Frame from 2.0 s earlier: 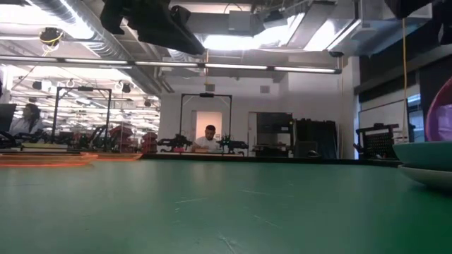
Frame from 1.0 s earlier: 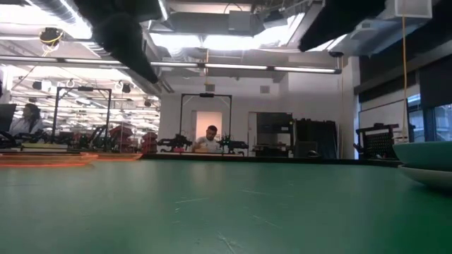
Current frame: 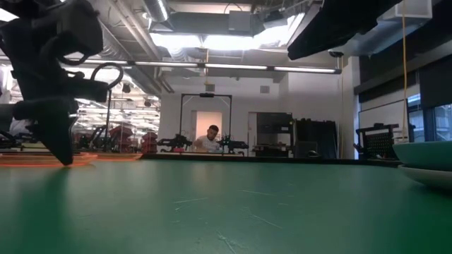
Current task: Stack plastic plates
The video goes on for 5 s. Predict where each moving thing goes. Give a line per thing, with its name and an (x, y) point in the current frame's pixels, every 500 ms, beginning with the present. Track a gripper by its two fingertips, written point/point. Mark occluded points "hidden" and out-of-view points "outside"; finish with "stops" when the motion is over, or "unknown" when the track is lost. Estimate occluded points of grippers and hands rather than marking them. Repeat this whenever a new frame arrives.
translucent orange plate: (44, 159) (85, 159) (137, 154) (180, 158) (200, 166) (206, 158) (240, 124) (273, 89) (412, 73) (448, 116) hidden
robot's left gripper: (69, 162)/(69, 164) (81, 161)/(81, 161) (119, 139)/(119, 139) (135, 163)/(135, 163) (149, 170)/(149, 170) (150, 168)/(150, 168) (158, 165)/(149, 169) (121, 110)/(106, 109) (122, 105)/(107, 105) stops
robot's right gripper: (290, 53)/(291, 57) (290, 53)/(291, 57) (289, 52)/(290, 58) (242, 88)/(239, 90) (226, 147)/(220, 144) (229, 173)/(226, 168) (223, 164)/(223, 163) (280, 60)/(280, 60) outside outside outside

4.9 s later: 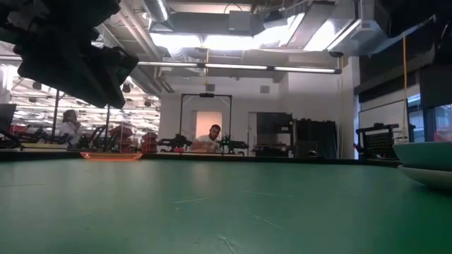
translucent orange plate: (111, 156) (111, 156) (111, 156) (111, 156) (111, 156) (111, 156) (111, 156) (119, 154) (161, 146) (203, 138) (211, 153)
robot's left gripper: (121, 106)/(106, 104) (131, 90)/(118, 87) (180, 70)/(180, 73) (166, 91)/(169, 95) (136, 140)/(140, 142) (127, 147)/(131, 149) (122, 156)/(126, 158) (125, 159)/(125, 159) (163, 146)/(163, 146) (187, 117)/(187, 117) (187, 130)/(184, 130)
robot's right gripper: outside (339, 67)/(331, 80) (264, 61)/(263, 67) (267, 71)/(266, 75) (265, 69)/(265, 74) (266, 70)/(265, 74) (264, 71)/(264, 76) (264, 71)/(264, 76) (263, 73)/(263, 77) (263, 73)/(264, 78) (263, 79)/(264, 82)

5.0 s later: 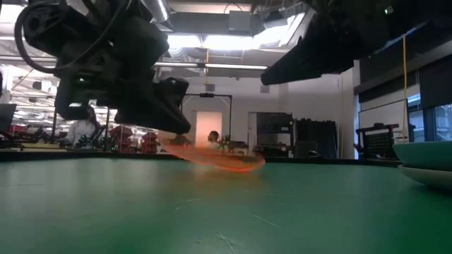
translucent orange plate: (211, 153) (210, 167) (212, 167) (225, 160) (254, 129) (283, 98) (362, 84) (423, 90) (448, 114) (445, 113) hidden
robot's left gripper: (187, 130)/(184, 130) (199, 130)/(191, 133) (194, 132)/(188, 136) (193, 132)/(187, 137) (192, 134)/(186, 139) (187, 110)/(183, 115) (177, 111)/(172, 116) (178, 111)/(173, 115) (176, 113)/(171, 117) (175, 114)/(171, 118) (179, 108)/(175, 112)
robot's right gripper: (263, 79)/(264, 82) (252, 131)/(252, 128) (244, 169)/(242, 161) (243, 173)/(242, 169) (235, 161)/(235, 160) (265, 91)/(265, 91) (380, 27)/(380, 28) outside outside outside (448, 27)/(431, 56)

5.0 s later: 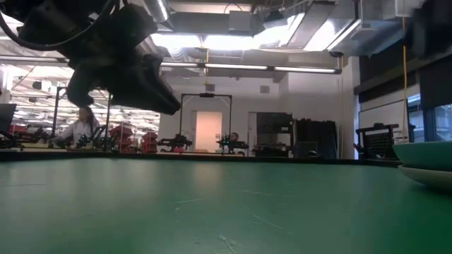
translucent teal plate: hidden hidden hidden hidden hidden hidden hidden (108, 133) (179, 142) (196, 145) (199, 161)
robot's left gripper: (179, 108)/(175, 112) (152, 116)/(145, 117) (41, 135)/(27, 134) outside outside outside (13, 150)/(13, 150) (118, 115)/(118, 115) (168, 136)/(168, 136) (177, 144)/(177, 143) (175, 133)/(172, 128)
robot's right gripper: (448, 27)/(431, 56) (301, 41)/(296, 46) (283, 46)/(278, 51) (281, 51)/(277, 55) (278, 53)/(275, 57) (278, 53)/(275, 57) (278, 53)/(275, 57) (278, 53)/(275, 57) (279, 56)/(276, 59) (279, 56)/(276, 59) (283, 71)/(277, 74)

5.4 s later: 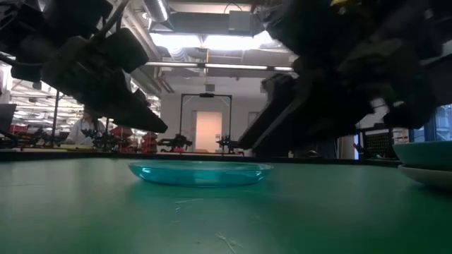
translucent teal plate: (201, 173) (201, 173) (201, 164) (222, 156) (284, 133) (372, 101) (437, 97) (441, 128) hidden hidden hidden
robot's left gripper: (165, 130)/(161, 126) (166, 131)/(163, 128) (164, 134)/(161, 131) (164, 134)/(161, 131) (162, 138)/(158, 135) (162, 137)/(158, 135) (162, 137)/(158, 135) (162, 137)/(158, 135) (162, 138)/(158, 135) (162, 138)/(158, 135) (169, 125)/(165, 122)
robot's right gripper: (257, 150)/(246, 144) (258, 171)/(249, 165) (251, 184)/(246, 180) (245, 177)/(244, 176) (276, 92)/(276, 92) (377, 13)/(377, 13) outside outside outside outside (389, 96)/(374, 107)

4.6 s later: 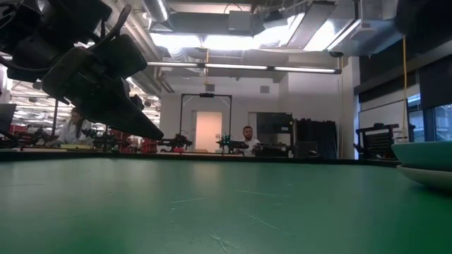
robot's left gripper: (162, 138)/(158, 135) (174, 117)/(171, 114) (181, 46)/(179, 41) (152, 62)/(149, 58) (130, 70)/(130, 70) (114, 64)/(114, 64) (117, 59)/(117, 59) stops
robot's right gripper: outside (357, 96)/(345, 102) (299, 61)/(297, 64) (319, 67)/(316, 71) (330, 54)/(326, 59) (335, 59)/(334, 59) (347, 66)/(347, 66) (355, 61)/(355, 61) (357, 68)/(357, 68) stops

